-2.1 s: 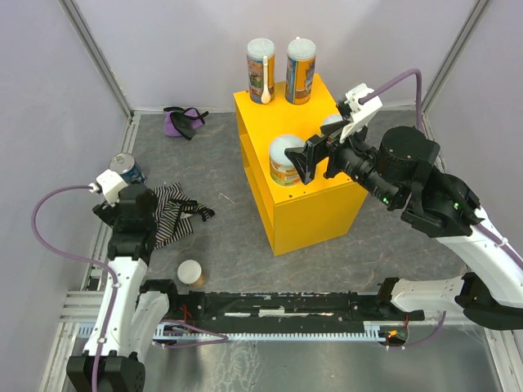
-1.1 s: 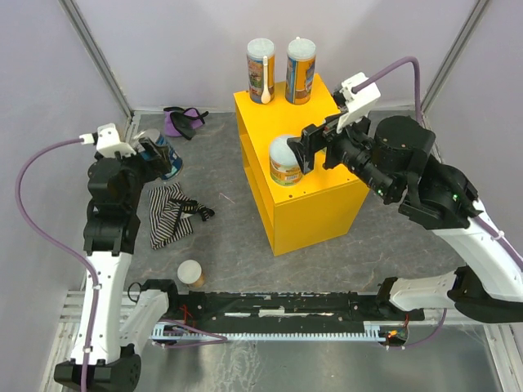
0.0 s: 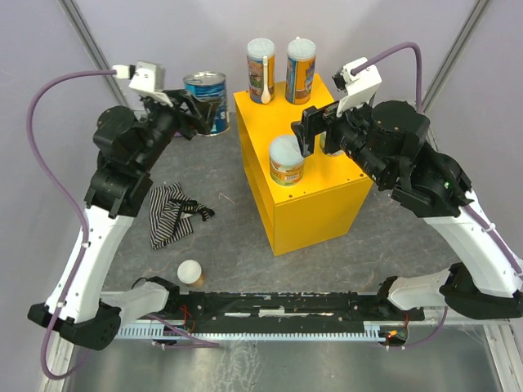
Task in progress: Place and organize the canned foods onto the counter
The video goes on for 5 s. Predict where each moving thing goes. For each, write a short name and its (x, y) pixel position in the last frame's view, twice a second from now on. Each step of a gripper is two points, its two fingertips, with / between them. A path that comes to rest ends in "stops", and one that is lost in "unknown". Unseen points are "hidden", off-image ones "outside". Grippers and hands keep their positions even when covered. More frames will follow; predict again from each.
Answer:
blue metal can: (207, 103) (251, 107) (264, 106) (269, 109) (271, 111) stops
robot's left gripper: (190, 90)/(218, 96) (240, 88)/(268, 101) (249, 92)/(275, 105) (257, 96)/(283, 110) (254, 95)/(282, 113) (234, 85)/(264, 102) (150, 105)/(184, 94) (117, 130)/(147, 108) (100, 145)/(125, 119) (92, 157)/(113, 130) (92, 167)/(111, 139)
robot's right gripper: (294, 123)/(330, 106) (300, 116)/(337, 101) (304, 111)/(341, 98) (295, 113)/(331, 100) (284, 100)/(319, 87) (266, 91)/(300, 78) (255, 99)/(286, 84) (254, 97)/(286, 82) (252, 96)/(284, 80) (248, 99)/(279, 82) (252, 96)/(283, 79)

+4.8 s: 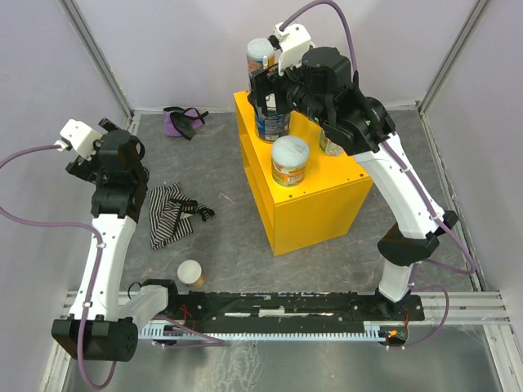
blue metal can: (272, 112) (278, 105) (292, 100) (307, 95) (311, 95) stops
robot's left gripper: (90, 164)/(110, 136) (94, 174)/(111, 146) (93, 177)/(109, 150) (91, 180)/(108, 153) (93, 186)/(108, 160) (99, 193)/(115, 169) (105, 182)/(122, 161) (112, 178)/(130, 158) (113, 177)/(132, 159) (111, 174)/(131, 158) (112, 172)/(132, 157)
robot's right gripper: (250, 97)/(282, 80) (260, 92)/(293, 75) (277, 86)/(311, 72) (292, 81)/(326, 68) (296, 78)/(330, 66) (297, 84)/(331, 73) (299, 91)/(332, 78) (304, 92)/(338, 78) (303, 93)/(337, 80) (303, 98)/(337, 84) (304, 104)/(338, 89)

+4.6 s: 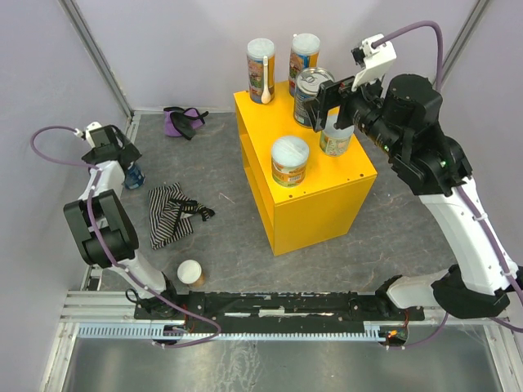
blue metal can: (127, 171) (130, 169) (139, 165) (176, 161) (197, 172) (202, 181) (204, 184) (206, 187) (206, 177) (206, 151) (217, 112)
robot's left gripper: (110, 173)/(130, 157) (112, 172)/(133, 157) (123, 164)/(145, 155) (173, 151)/(196, 151) (187, 166)/(210, 168) (189, 176)/(212, 177) (192, 176)/(216, 176) (196, 180)/(220, 178) (192, 181)/(217, 179) (189, 149)/(216, 147) (200, 103)/(229, 110)
robot's right gripper: (304, 100)/(338, 86) (305, 105)/(339, 91) (304, 105)/(338, 90) (307, 101)/(341, 86) (305, 105)/(339, 89) (297, 108)/(329, 93) (295, 116)/(327, 100) (294, 124)/(325, 108) (298, 122)/(330, 107) (309, 116)/(343, 102) (318, 103)/(354, 92)

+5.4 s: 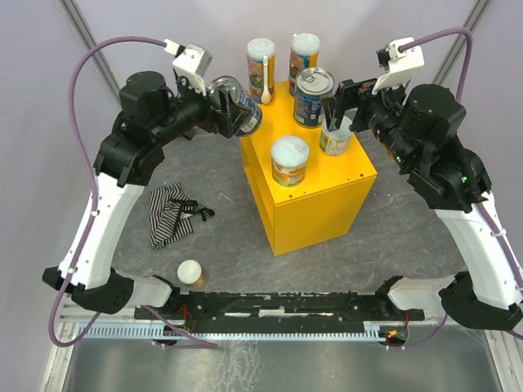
blue metal can: (235, 106) (270, 109) (275, 109) (275, 109) (274, 109) (272, 109) stops
robot's left gripper: (223, 96)/(250, 109) (259, 97)/(285, 117) (269, 94)/(295, 117) (261, 92)/(289, 115) (262, 94)/(290, 116) (258, 94)/(287, 113) (256, 89)/(287, 107) (255, 88)/(287, 105) (256, 87)/(287, 103) (256, 81)/(288, 97) (231, 73)/(267, 85)
robot's right gripper: (323, 96)/(361, 86) (322, 96)/(359, 86) (321, 96)/(359, 85) (319, 96)/(356, 85) (315, 97)/(353, 86) (315, 98)/(351, 86) (313, 101)/(350, 89) (313, 102)/(349, 89) (315, 104)/(351, 92) (321, 104)/(358, 92) (320, 106)/(357, 94)

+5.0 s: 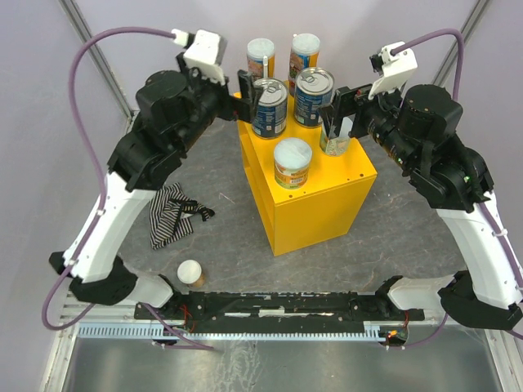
small orange can with white lid: (191, 274) (191, 274) (191, 274) (191, 274) (191, 274) (191, 274) (191, 274) (191, 272) (191, 270) (194, 266) (203, 256)
robot's left gripper: (225, 75)/(261, 86) (171, 143)/(206, 135) (160, 188)/(191, 175) (140, 195)/(168, 175) (122, 194)/(147, 169) (116, 186)/(139, 160) (113, 183)/(137, 157) (115, 180)/(139, 155) (119, 179)/(144, 154) (121, 176)/(146, 151) (121, 173)/(146, 148)
robot's right gripper: (320, 106)/(357, 94) (314, 105)/(350, 92) (256, 141)/(287, 113) (212, 216)/(232, 178) (205, 265)/(217, 232) (190, 286)/(200, 256) (188, 287)/(199, 260) (190, 285)/(201, 260) (187, 278)/(194, 261) (193, 276)/(201, 257) (199, 268)/(207, 247)

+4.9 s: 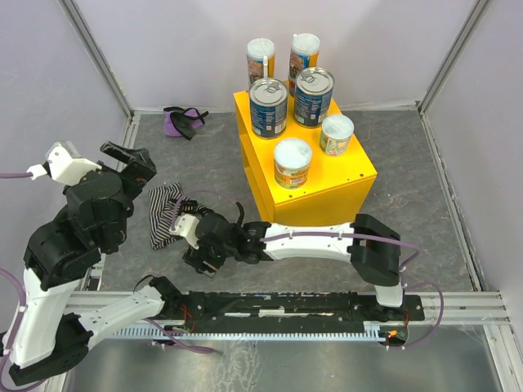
small orange can with white lid: (202, 258) (204, 232) (213, 193) (251, 150) (303, 116) (342, 91) (342, 102) (340, 108) (340, 112) stops
robot's left gripper: (122, 174)/(146, 150) (123, 165)/(147, 141) (144, 151)/(173, 133) (184, 139)/(216, 131) (220, 135)/(250, 136) (238, 133)/(266, 139) (243, 135)/(268, 143) (244, 133)/(269, 144) (244, 131)/(269, 142) (246, 130)/(270, 140) (248, 129)/(271, 139)
robot's right gripper: (199, 270)/(206, 249) (194, 246)/(204, 221) (199, 203)/(215, 174) (234, 159)/(257, 130) (292, 119)/(325, 95) (329, 93)/(363, 79) (324, 105)/(355, 95) (321, 111)/(350, 103) (324, 113)/(354, 106) (329, 112)/(358, 106) (328, 111)/(356, 106)

